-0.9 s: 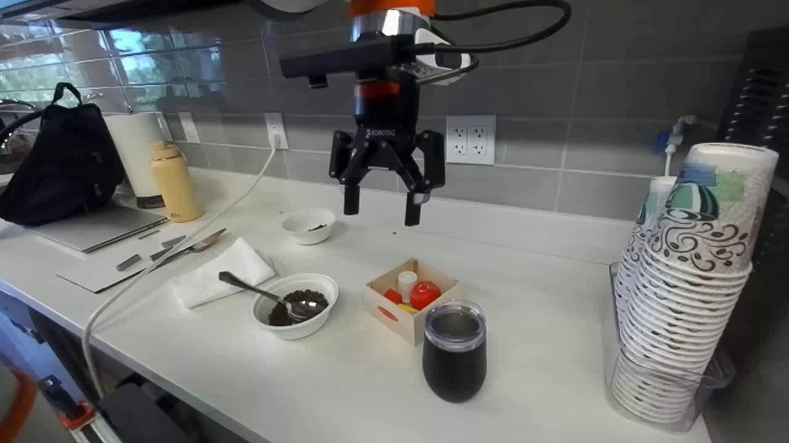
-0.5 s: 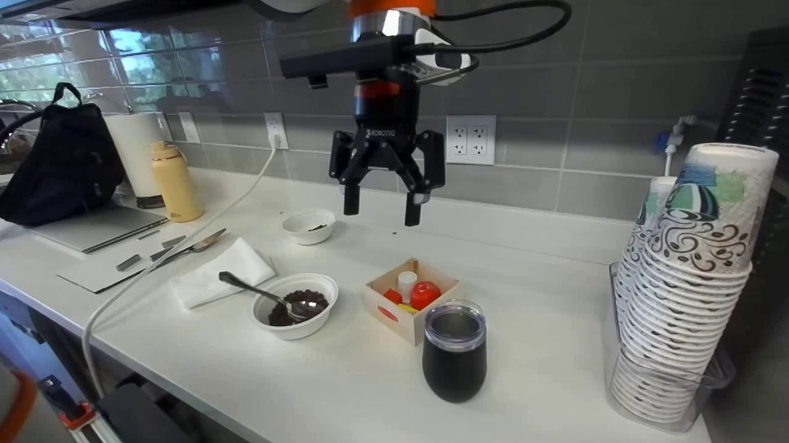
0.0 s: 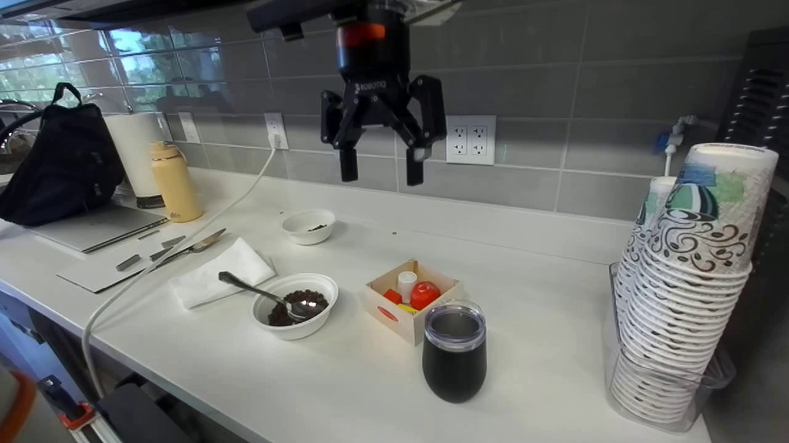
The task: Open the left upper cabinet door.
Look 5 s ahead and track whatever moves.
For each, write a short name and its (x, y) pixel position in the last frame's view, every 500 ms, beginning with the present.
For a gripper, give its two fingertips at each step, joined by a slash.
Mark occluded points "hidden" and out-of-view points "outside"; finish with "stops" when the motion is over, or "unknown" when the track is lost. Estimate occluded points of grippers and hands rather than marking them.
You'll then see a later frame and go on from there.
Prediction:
black two-finger gripper: (349, 180)/(414, 183) (345, 68)/(423, 37) outside outside outside outside outside outside outside outside outside

